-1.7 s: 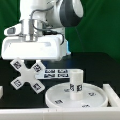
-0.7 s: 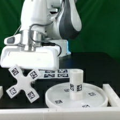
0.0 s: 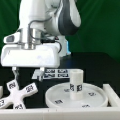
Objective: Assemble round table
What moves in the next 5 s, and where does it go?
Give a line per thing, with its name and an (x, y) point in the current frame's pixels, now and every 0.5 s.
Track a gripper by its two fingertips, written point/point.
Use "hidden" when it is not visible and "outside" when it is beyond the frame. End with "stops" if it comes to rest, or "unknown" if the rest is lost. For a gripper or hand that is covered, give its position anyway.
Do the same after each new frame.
gripper: (19, 82)/(37, 83) (23, 70)/(42, 67) (17, 71)/(36, 67) (19, 73)/(38, 68) (10, 80)/(29, 76) (10, 82)/(28, 79) (6, 88)/(25, 86) (7, 90)/(25, 90) (7, 90)/(26, 90) (8, 96)/(26, 96) (9, 99)/(27, 99)

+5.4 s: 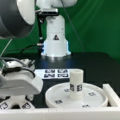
white cross-shaped table base: (17, 97) (25, 96) (28, 96) (28, 96) (27, 96) (27, 96) (27, 96) (28, 96) (29, 95) stops
gripper: (11, 100)/(29, 99) (17, 98)/(22, 97) (20, 98)/(20, 98) (18, 90)/(25, 89) (16, 91)/(37, 88) (18, 93)/(41, 91) (14, 98)/(37, 95) (16, 98)/(38, 95) (17, 99)/(39, 96) (17, 97)/(39, 94) (20, 94)/(43, 92)

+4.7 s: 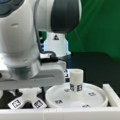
white cross-shaped table base: (29, 95) (29, 95) (29, 95) (29, 95) (29, 95) (29, 95) (29, 95) (29, 95) (33, 85) (40, 71) (50, 69)
gripper: (19, 94)/(41, 91) (20, 94)/(43, 92) (16, 93)/(37, 95) (16, 94)/(37, 95) (16, 94)/(37, 95) (16, 94)/(37, 95) (18, 96)/(39, 97) (21, 97)/(39, 98) (26, 91)/(41, 91) (34, 74)/(50, 74) (46, 70)/(62, 70)

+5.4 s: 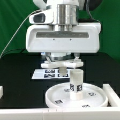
white cross-shaped table base: (63, 65) (72, 54) (79, 57) (77, 62) (76, 66) stops
gripper: (54, 68)/(70, 68) (62, 57)/(78, 57) (71, 60)/(86, 60) (69, 65)/(84, 65) (69, 70)/(83, 70) (69, 70)/(84, 70) (70, 70)/(83, 72) (72, 69)/(82, 72) (70, 64)/(87, 66) (70, 61)/(91, 59) (72, 63)/(92, 59)

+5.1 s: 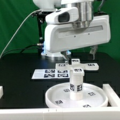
gripper: (71, 64)/(90, 60) (69, 68)/(84, 63) (67, 71)/(82, 66) (69, 70)/(81, 67) (68, 69)/(82, 68) (70, 68)/(83, 69) (71, 68)/(81, 70) (73, 67)/(80, 70) (70, 61)/(87, 62) (68, 63)/(89, 61) (68, 64)/(88, 61)

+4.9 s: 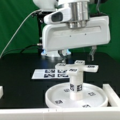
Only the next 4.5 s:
gripper: (68, 64)/(88, 61) (68, 67)/(87, 63) (67, 72)/(85, 69) (69, 71)/(83, 70) (70, 70)/(83, 71) (73, 70)/(81, 72) (71, 68)/(83, 71) (66, 62)/(86, 62) (66, 65)/(87, 63) (69, 66)/(86, 63)

